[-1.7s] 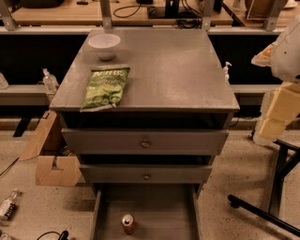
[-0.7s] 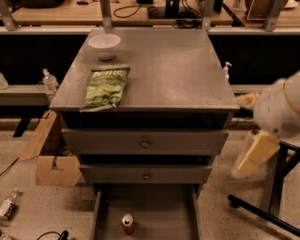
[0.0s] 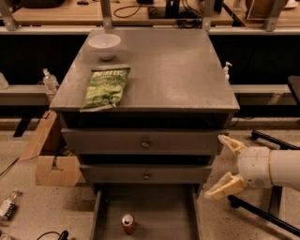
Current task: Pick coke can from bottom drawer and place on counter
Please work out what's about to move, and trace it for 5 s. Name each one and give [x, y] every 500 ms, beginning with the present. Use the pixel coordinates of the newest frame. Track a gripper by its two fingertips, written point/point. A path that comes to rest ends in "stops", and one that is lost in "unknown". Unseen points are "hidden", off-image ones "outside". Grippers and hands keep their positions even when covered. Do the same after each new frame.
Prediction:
robot gripper: [219, 137]/[205, 196] [220, 136]/[206, 195] [207, 144]/[195, 201] [187, 158]/[179, 213] [167, 176]/[164, 230] [162, 184]/[158, 236] [156, 187]/[153, 237] [146, 191]/[145, 238] [139, 196]/[139, 238] [135, 199]/[137, 238] [131, 199]/[134, 238]

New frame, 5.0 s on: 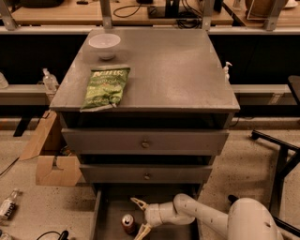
red coke can: [128, 224] [128, 224] [127, 221] [127, 216] [126, 211] [139, 204] [159, 178] [172, 158] [176, 151] [180, 143] [181, 107]
robot gripper: [131, 199]/[134, 238] [128, 203]/[131, 238] [125, 203]/[127, 233] [122, 201]/[123, 226] [120, 200]/[119, 218] [131, 189]/[129, 208] [152, 162]/[148, 179] [166, 142]/[161, 156] [170, 134]/[165, 148] [175, 126]/[168, 140] [175, 89]/[168, 103]

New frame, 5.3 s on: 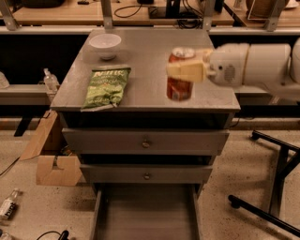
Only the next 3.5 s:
red coke can: [181, 74] [161, 41] [146, 26] [149, 38] [157, 54] stops
robot gripper: [174, 56]/[167, 69] [154, 24]/[146, 33] [139, 10]/[132, 19] [142, 24]/[136, 32] [150, 40]/[145, 49] [150, 41]/[146, 50] [150, 41]/[146, 49] [150, 40]/[143, 52]

